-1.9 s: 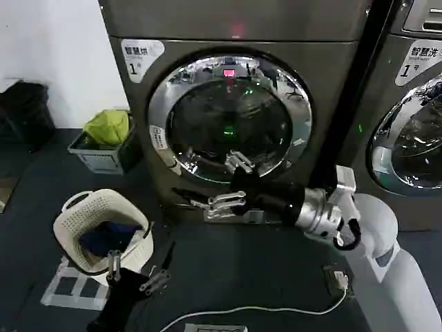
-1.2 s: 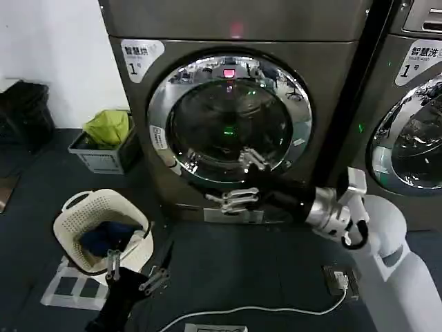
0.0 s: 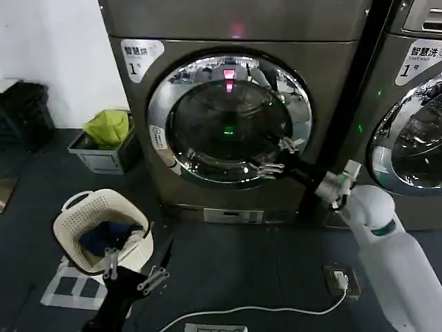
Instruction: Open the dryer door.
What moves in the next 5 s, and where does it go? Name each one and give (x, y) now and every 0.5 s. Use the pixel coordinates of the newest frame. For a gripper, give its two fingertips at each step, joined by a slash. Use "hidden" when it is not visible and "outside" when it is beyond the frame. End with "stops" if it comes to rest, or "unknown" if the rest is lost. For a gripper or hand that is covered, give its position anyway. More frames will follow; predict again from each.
right gripper: (242, 158)/(264, 134) (238, 154)/(257, 130) (221, 147)/(242, 125) (211, 145)/(232, 125) (201, 143)/(221, 124) (191, 142)/(210, 124) (180, 143)/(199, 126) (170, 145)/(189, 127) (160, 147)/(180, 129) (151, 148)/(171, 130) (145, 152)/(164, 132)

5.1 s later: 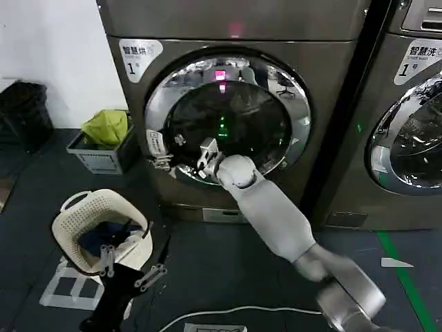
round chrome-rimmed dryer door: (227, 122) (227, 127) (227, 140) (231, 152) (240, 164) (249, 174) (250, 175) (250, 176) (284, 190) (328, 197) (366, 197)
left gripper: (129, 220)/(170, 234) (129, 219)/(169, 234) (120, 213)/(156, 226) (94, 192)/(129, 202) (101, 178)/(133, 193) (122, 169)/(148, 190) (160, 172)/(181, 199) (198, 173)/(214, 206) (237, 180)/(257, 214) (277, 191)/(299, 225) (317, 198)/(338, 234)
right gripper: (144, 154)/(162, 132) (148, 167)/(159, 139) (160, 194)/(169, 161) (177, 223)/(177, 177) (203, 248)/(195, 193) (232, 262)/(221, 204) (268, 236)/(262, 192) (325, 235)/(324, 195) (401, 238)/(417, 201) outside outside

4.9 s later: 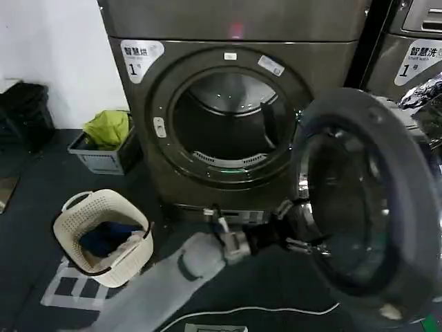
round chrome-rimmed dryer door: (364, 201) (376, 185) (386, 173) (390, 170) stops
left gripper: (310, 200)/(332, 236) (345, 189)/(361, 224) (351, 187)/(370, 219) (387, 196)/(411, 234) (301, 205)/(329, 240) (190, 200)/(219, 223) (113, 205)/(142, 208) (87, 217)/(109, 216) (82, 218)/(102, 217) (80, 217)/(98, 215) (77, 216)/(95, 214)

